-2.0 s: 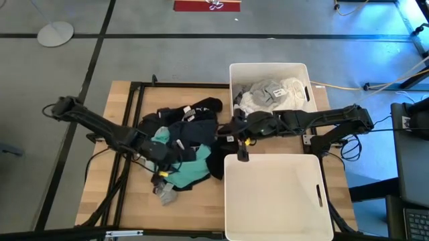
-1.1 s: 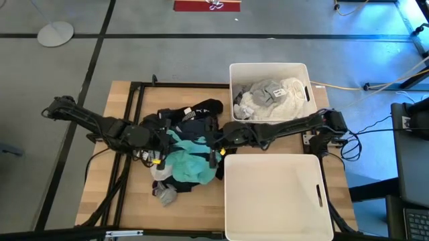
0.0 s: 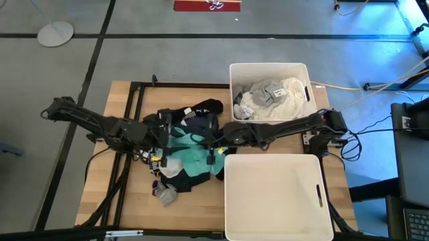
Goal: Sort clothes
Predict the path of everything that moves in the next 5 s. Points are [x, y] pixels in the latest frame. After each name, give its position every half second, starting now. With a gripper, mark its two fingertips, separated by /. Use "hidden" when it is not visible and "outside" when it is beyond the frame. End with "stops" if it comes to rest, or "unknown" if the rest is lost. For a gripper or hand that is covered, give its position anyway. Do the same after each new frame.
teal garment with white lining: [190, 152] [200, 136] [214, 124] [247, 116] [269, 134] [277, 168] [273, 174] [266, 179] [259, 183] [261, 186] [263, 189]
white plastic bin: [277, 198] [277, 198] [277, 198] [277, 198] [277, 198] [277, 198] [277, 197] [276, 193] [276, 189] stops
robot's left gripper: [191, 138]/[190, 147] [175, 126]/[175, 136] [175, 131]/[176, 140] [177, 135]/[178, 144] stops
robot's right gripper: [189, 139]/[189, 138] [200, 121]/[200, 120] [221, 105]/[221, 103] [255, 93]/[255, 92] [280, 120]/[280, 118] [295, 153]/[295, 152] [276, 174]/[276, 173] [259, 170]/[260, 169] [253, 173]/[255, 167] [252, 173]/[255, 160] [241, 149]/[247, 136]

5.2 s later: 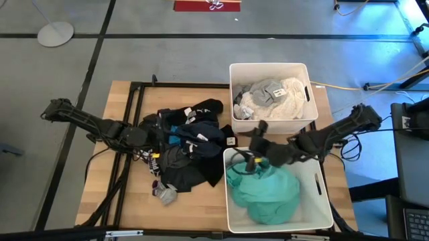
navy garment with white tag: [200, 139] [200, 139] [201, 140] [202, 141] [202, 141] [202, 141] [201, 141] [200, 140] [201, 139] [201, 139] [210, 142]
robot's left gripper: [179, 135]/[180, 144] [183, 131]/[183, 139] [188, 140]/[187, 148] [189, 135]/[189, 143] [193, 134]/[193, 135] [194, 131]/[194, 131] [194, 129]/[194, 130] [195, 127]/[195, 127] [195, 126]/[195, 128] [186, 124]/[187, 132] [179, 127]/[181, 135]
robot's right gripper: [232, 148]/[237, 134] [220, 152]/[224, 139] [220, 153]/[223, 139] [220, 153]/[223, 140] [215, 154]/[218, 141] [203, 148]/[206, 135] [196, 148]/[199, 137] [196, 149]/[198, 139] [196, 142]/[197, 140] [197, 139]/[198, 137] [210, 132]/[211, 130]

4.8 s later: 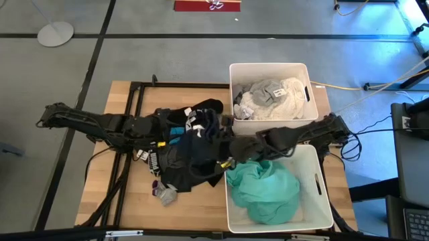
navy garment with white tag: [202, 139] [223, 147] [244, 155] [265, 163] [261, 166] [262, 167] [265, 167] stops
robot's left gripper: [180, 126]/[182, 134] [179, 127]/[181, 135] [180, 127]/[181, 134] [180, 127]/[181, 134] [180, 127]/[182, 134] [180, 127]/[182, 134] [180, 127]/[182, 134] [180, 127]/[181, 134] [181, 128]/[183, 136] [184, 136]/[186, 144] [191, 139]/[192, 144]
robot's right gripper: [202, 138]/[202, 136] [226, 130]/[227, 128] [260, 141]/[261, 138] [272, 162]/[273, 159] [268, 162]/[269, 160] [267, 159]/[268, 158] [267, 171]/[272, 164] [258, 161]/[264, 151] [240, 150]/[246, 140] [235, 153]/[240, 142] [234, 155]/[239, 144]

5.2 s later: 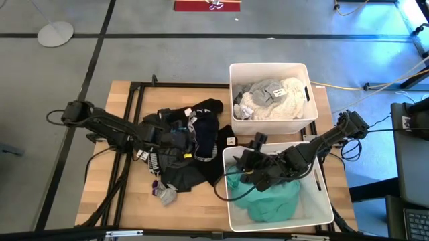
navy Puma underwear: [203, 135] [204, 137] [202, 139] [202, 139] [202, 139] [202, 139] [202, 139] [202, 140] [205, 139] [218, 135] [241, 143]
robot's left gripper: [194, 141]/[194, 142] [195, 141]/[195, 141] [196, 139]/[196, 140] [195, 140]/[196, 140] [196, 138]/[196, 138] [195, 142]/[195, 143] [196, 145]/[196, 146] [196, 146]/[196, 147] [196, 141]/[196, 147] [187, 142]/[187, 149] [186, 142]/[186, 149]
robot's right gripper: [233, 156]/[238, 145] [219, 158]/[222, 145] [201, 142]/[205, 131] [198, 144]/[201, 134] [192, 146]/[196, 136] [193, 144]/[197, 133] [193, 150]/[196, 139] [193, 146]/[193, 145] [199, 140]/[199, 138] [213, 128]/[214, 126] [246, 135]/[247, 133]

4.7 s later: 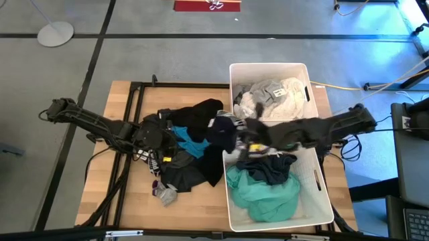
navy Puma underwear: [226, 133] [252, 151] [260, 164] [259, 169] [261, 172] stops
black beanie: [198, 117] [198, 117] [198, 117] [198, 117] [198, 117] [198, 117] [199, 117] [201, 118] [204, 121] [203, 129] [201, 139]
robot's left gripper: [185, 142]/[185, 149] [186, 142]/[186, 149] [186, 141]/[186, 148] [187, 141]/[187, 148] [194, 135]/[195, 142] [198, 122]/[200, 127] [199, 124]/[201, 129] [203, 126]/[204, 127] [201, 126]/[201, 126] [194, 127]/[194, 127] [195, 134]/[194, 135]
robot's right gripper: [225, 125]/[226, 123] [258, 149]/[258, 147] [260, 172]/[260, 170] [262, 168]/[263, 166] [264, 180]/[268, 171] [254, 144]/[260, 133] [252, 134]/[261, 124] [245, 141]/[253, 131] [242, 137]/[250, 127] [232, 140]/[239, 128] [214, 139]/[218, 126]

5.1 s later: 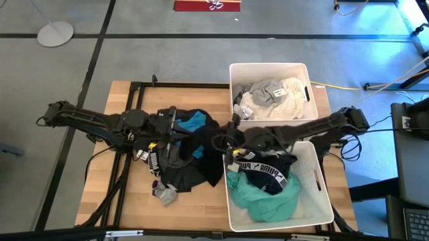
black beanie: [200, 141] [200, 140] [200, 140] [200, 145] [200, 145] [204, 141] [217, 138] [244, 144] [263, 152] [277, 163] [280, 169]
robot's left gripper: [194, 135]/[194, 135] [195, 134]/[195, 134] [194, 137]/[194, 137] [196, 140]/[195, 141] [196, 139]/[196, 141] [192, 129]/[191, 139] [182, 130]/[181, 140] [182, 135]/[182, 144] stops
robot's right gripper: [209, 142]/[212, 130] [205, 147]/[207, 135] [203, 141]/[207, 129] [194, 146]/[197, 134] [195, 141]/[195, 140] [198, 133]/[198, 133] [211, 119]/[211, 118] [243, 128]/[243, 127] [271, 144]/[271, 142] [276, 148]/[276, 147] [277, 162]/[278, 161]

